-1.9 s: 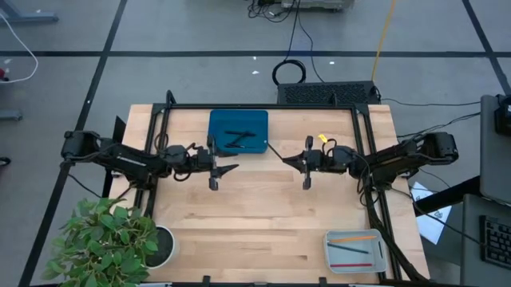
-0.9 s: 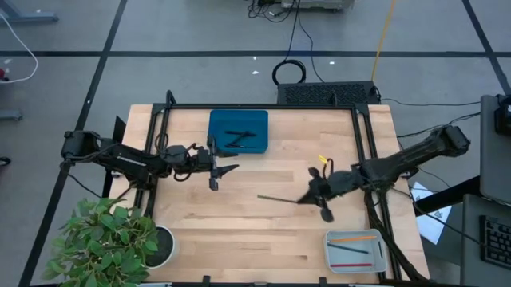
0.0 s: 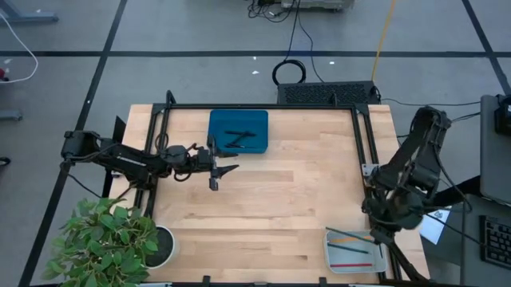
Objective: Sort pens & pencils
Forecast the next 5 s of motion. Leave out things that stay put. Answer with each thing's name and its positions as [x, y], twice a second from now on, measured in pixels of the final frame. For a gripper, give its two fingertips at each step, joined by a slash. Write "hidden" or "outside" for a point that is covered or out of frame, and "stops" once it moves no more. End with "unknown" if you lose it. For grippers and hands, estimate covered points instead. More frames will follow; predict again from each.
dark grey pencil: [351, 235] [356, 248] [352, 245] [350, 254] [350, 263] stops
robot's left gripper: [239, 156]/[239, 166] [239, 156]/[239, 166] [239, 156]/[239, 166] [239, 156]/[239, 166] [239, 156]/[239, 166] [238, 156]/[238, 166] [213, 148]/[214, 156] [203, 155]/[203, 155] [205, 163]/[205, 163] [202, 162]/[202, 162] [201, 159]/[201, 159]
robot's right gripper: [378, 243]/[378, 243] [386, 259]/[386, 259] [379, 258]/[379, 258] [371, 256]/[374, 252] [334, 236]/[335, 233] [291, 178]/[291, 178] [286, 154]/[286, 154] stops

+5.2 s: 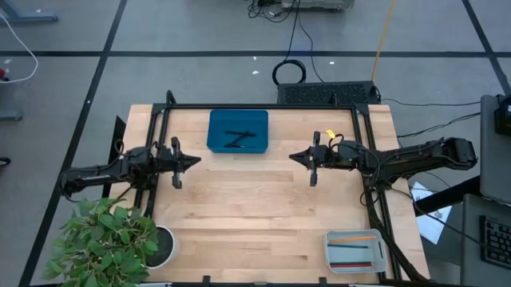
robot's right gripper: [289, 156]/[289, 156] [291, 156]/[291, 156] [311, 161]/[311, 161] [321, 161]/[321, 161] [318, 165]/[318, 165] stops

